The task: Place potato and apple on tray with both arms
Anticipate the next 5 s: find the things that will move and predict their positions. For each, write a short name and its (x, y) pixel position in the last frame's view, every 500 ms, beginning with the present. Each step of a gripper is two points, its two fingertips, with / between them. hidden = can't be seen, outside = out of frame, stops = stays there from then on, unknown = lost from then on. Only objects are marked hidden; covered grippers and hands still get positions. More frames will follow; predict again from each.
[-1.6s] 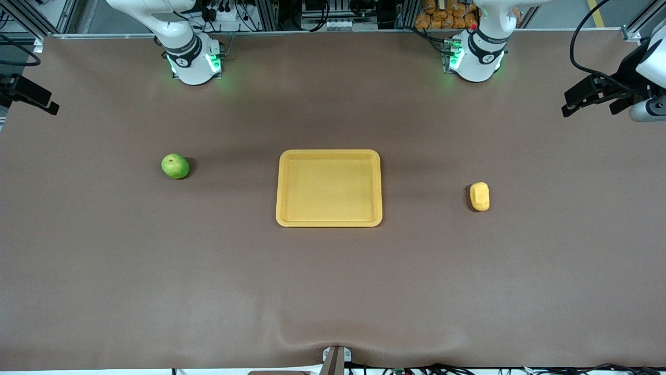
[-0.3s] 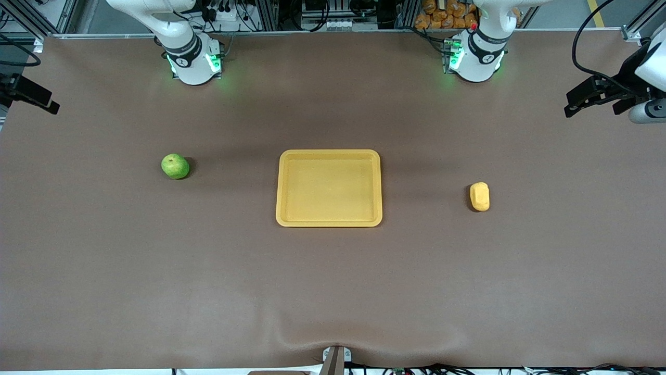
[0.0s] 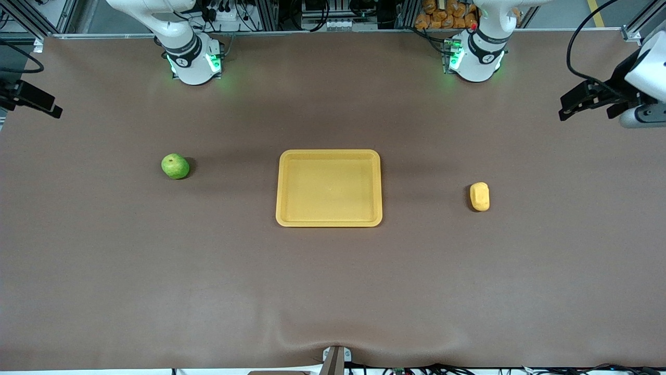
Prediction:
yellow potato: (480, 196) (480, 196) (480, 196) (480, 196) (480, 196) (480, 196) (482, 197) (481, 200) (471, 197) (446, 189) (409, 180)
robot's left gripper: (564, 121)/(610, 118) (536, 150)/(577, 149) (509, 182)/(544, 182) (489, 199)/(519, 199) (478, 199)/(506, 199) (476, 201)/(501, 201) (479, 203)/(494, 202) (481, 206)/(494, 206) (469, 200)/(484, 202) (441, 191)/(456, 194) (406, 183)/(421, 186)
robot's right gripper: (18, 108)/(60, 114) (28, 119)/(69, 125) (44, 134)/(83, 141) (54, 145)/(91, 152) (68, 157)/(104, 163) (91, 166)/(124, 172) (111, 169)/(141, 174) (127, 168)/(155, 173) (138, 170)/(165, 174) (146, 169)/(172, 173) (154, 167)/(178, 171)

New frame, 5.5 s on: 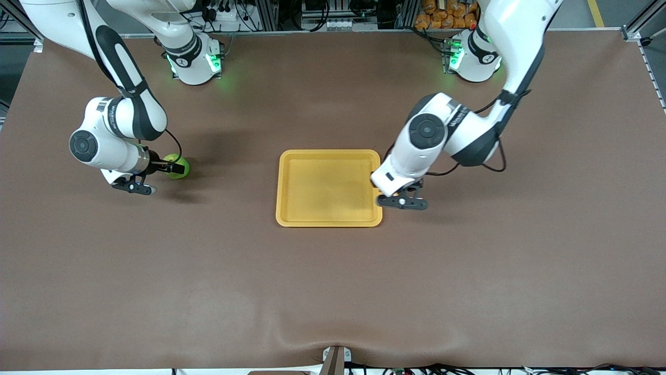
green apple: (177, 166) (179, 166) (187, 164) (196, 163) (227, 159) (252, 154) (280, 158) (295, 166) (297, 173) (297, 179) (297, 181)
yellow potato: (381, 182) hidden hidden hidden hidden (365, 193) stops
robot's left gripper: (382, 192)/(397, 193) (361, 195)/(375, 195) (359, 197)/(373, 196) (361, 197)/(375, 196) (358, 204)/(386, 202) (382, 207)/(415, 203) (425, 206)/(461, 198) (466, 202)/(504, 193) (507, 182)/(549, 173) (549, 163)/(594, 158) (583, 146)/(629, 144)
robot's right gripper: (158, 166)/(182, 170) (165, 166)/(185, 170) (166, 164)/(187, 167) (183, 162)/(203, 167) (213, 157)/(235, 164) (239, 151)/(260, 161) (273, 152)/(292, 165) (287, 162)/(305, 175) (289, 170)/(307, 183) (287, 175)/(304, 189) (280, 175)/(302, 192)

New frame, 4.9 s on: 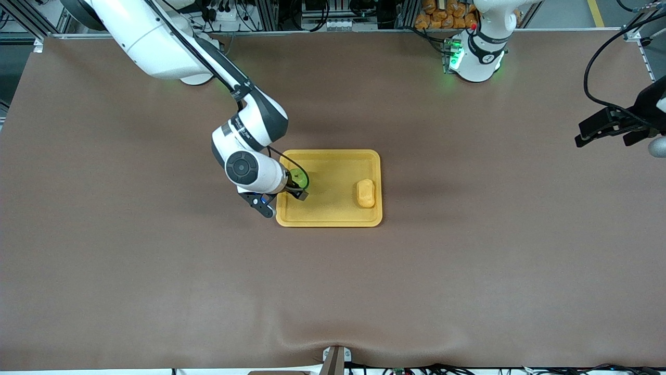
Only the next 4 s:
robot's left gripper: (581, 147)/(628, 145) (570, 138)/(617, 137) (564, 113)/(610, 112) (564, 110)/(609, 108) (566, 106)/(611, 104) stops
robot's right gripper: (282, 175)/(303, 191) (265, 179)/(288, 197) (219, 179)/(241, 203) (186, 170)/(213, 192) (141, 158)/(175, 173) (74, 135)/(115, 144) (47, 119)/(90, 127) (33, 110)/(76, 116) (28, 111)/(73, 112)

